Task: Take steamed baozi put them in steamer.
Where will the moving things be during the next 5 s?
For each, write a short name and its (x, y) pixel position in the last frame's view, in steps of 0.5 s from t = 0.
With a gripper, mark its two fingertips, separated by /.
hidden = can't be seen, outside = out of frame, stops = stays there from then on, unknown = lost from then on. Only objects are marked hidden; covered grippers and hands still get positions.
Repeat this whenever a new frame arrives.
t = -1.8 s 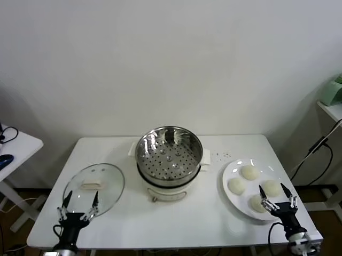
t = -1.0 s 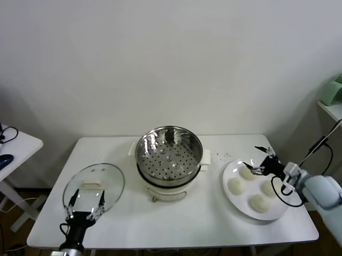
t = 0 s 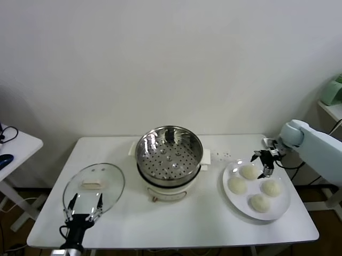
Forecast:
white baozi: (249, 172) (249, 172) (249, 172) (249, 172) (248, 170) (237, 145) (207, 128) (179, 136) (171, 143) stops
robot's left gripper: (76, 195)/(100, 195) (72, 199)/(97, 197) (72, 199)/(96, 198) (71, 200)/(95, 198) (70, 199)/(95, 198) (73, 199)/(97, 198) (74, 199)/(99, 198) (74, 197)/(98, 197) (71, 199)/(96, 199) stops
robot's right gripper: (250, 162)/(256, 179) (248, 165)/(255, 181) (246, 165)/(253, 182) (246, 166)/(252, 181) (246, 163)/(252, 177) (229, 137)/(241, 149) (194, 124)/(210, 130) (166, 138)/(183, 139) (162, 144)/(178, 145) (161, 147)/(179, 148) (161, 142)/(180, 143)

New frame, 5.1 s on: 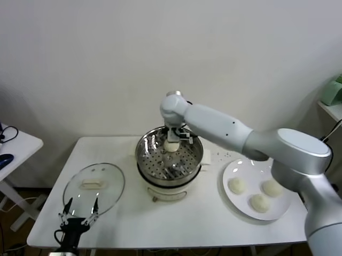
white baozi: (237, 186) (237, 186) (237, 186) (237, 186) (237, 186) (236, 185) (236, 181) (231, 158) (210, 126) (174, 125) (157, 146)
robot's left gripper: (71, 200)/(95, 199) (74, 197)/(98, 197) (72, 197)/(96, 196) (69, 200)/(94, 198) (68, 202)/(92, 199) (68, 202)/(92, 199) (68, 202)/(92, 199) (70, 201)/(94, 199) (76, 197)/(100, 196) (87, 190)/(111, 191) (87, 190)/(111, 191)
robot's right gripper: (163, 139)/(182, 141) (200, 128)/(215, 143) (238, 153)/(245, 172) (242, 174)/(247, 193) (234, 176)/(239, 194) (232, 179)/(236, 195) (232, 177)/(236, 191) (228, 155)/(230, 168) (205, 116)/(205, 129) (165, 123)/(166, 136) (152, 144)/(152, 157)

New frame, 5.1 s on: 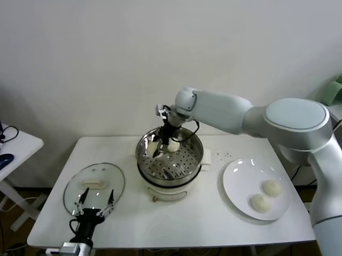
white baozi: (154, 149) (155, 155) (156, 160) stops
white baozi: (260, 203) (260, 203) (260, 203) (260, 203) (260, 203) (260, 203) (260, 203) (260, 203) (259, 202) (256, 194) (252, 186)
robot's left gripper: (87, 190)/(111, 191) (87, 191)/(111, 192) (88, 192)/(112, 193) (88, 192)/(111, 192) (86, 191)/(109, 190) (81, 195)/(105, 195) (80, 201)/(104, 200) (80, 204)/(103, 203) stops
robot's right gripper: (152, 146)/(152, 159) (152, 152)/(153, 165) (153, 153)/(155, 170) (157, 146)/(159, 163) (195, 138)/(201, 156) (240, 162)/(249, 182) (257, 187)/(267, 208) (257, 193)/(266, 214) (256, 195)/(265, 215) (256, 197)/(262, 213) (248, 185)/(256, 200)

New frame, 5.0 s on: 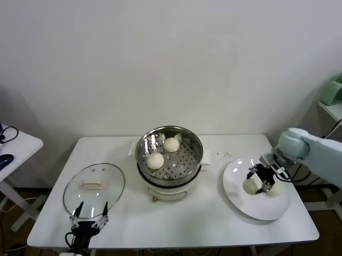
white baozi: (252, 186) (226, 146) (196, 141) (176, 159) (172, 172) stops
robot's left gripper: (81, 204)/(105, 203) (82, 204)/(105, 204) (83, 205)/(107, 205) (83, 208)/(106, 208) (83, 211)/(106, 211) (84, 211)/(107, 211) (84, 211)/(108, 211) (84, 207)/(108, 208) (85, 205)/(108, 205) (84, 203)/(108, 203) (84, 206)/(107, 206)
robot's right gripper: (247, 183)/(255, 198) (221, 145)/(238, 151) (188, 140)/(205, 137) (168, 164)/(184, 157) (164, 178)/(179, 172) (165, 180)/(180, 175) (161, 179)/(181, 173) (168, 159)/(189, 157) (211, 132)/(229, 146) (258, 152)/(268, 171) (276, 169)/(284, 188)

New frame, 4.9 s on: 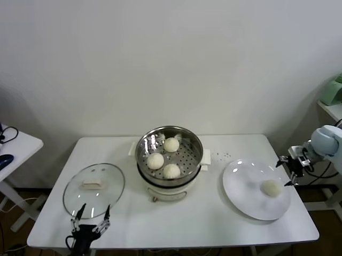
white baozi: (271, 188) (271, 188) (267, 180) (263, 171) (252, 159) (212, 131) (187, 135) (183, 149) (185, 153) (187, 155) (189, 157)
robot's left gripper: (84, 205)/(108, 206) (83, 207)/(106, 208) (83, 207)/(106, 207) (83, 207)/(106, 207) (84, 205)/(107, 205) (90, 201)/(113, 202) (94, 199)/(118, 201) (92, 201)/(116, 202) (93, 201)/(117, 203) stops
robot's right gripper: (275, 167)/(283, 186) (272, 177)/(279, 196) (266, 181)/(273, 199) (266, 181)/(272, 196) (253, 158)/(257, 172) (215, 123)/(216, 135) (186, 129)/(186, 141) (180, 145)/(181, 157) (185, 152)/(186, 164) (188, 153)/(189, 165) (186, 150)/(188, 166)

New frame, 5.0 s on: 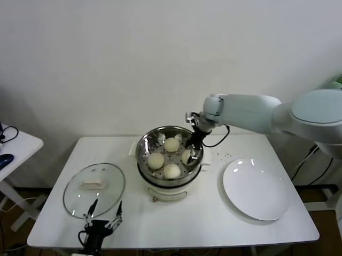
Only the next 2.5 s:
robot's left gripper: (96, 201)/(119, 203) (93, 197)/(117, 198) (92, 193)/(116, 194) (89, 187)/(113, 188) (87, 183)/(111, 184) (83, 182)/(108, 183)
robot's right gripper: (186, 150)/(188, 166) (183, 141)/(184, 158) (188, 135)/(186, 152) (202, 125)/(194, 142) (220, 125)/(205, 139) (246, 151)/(227, 157)

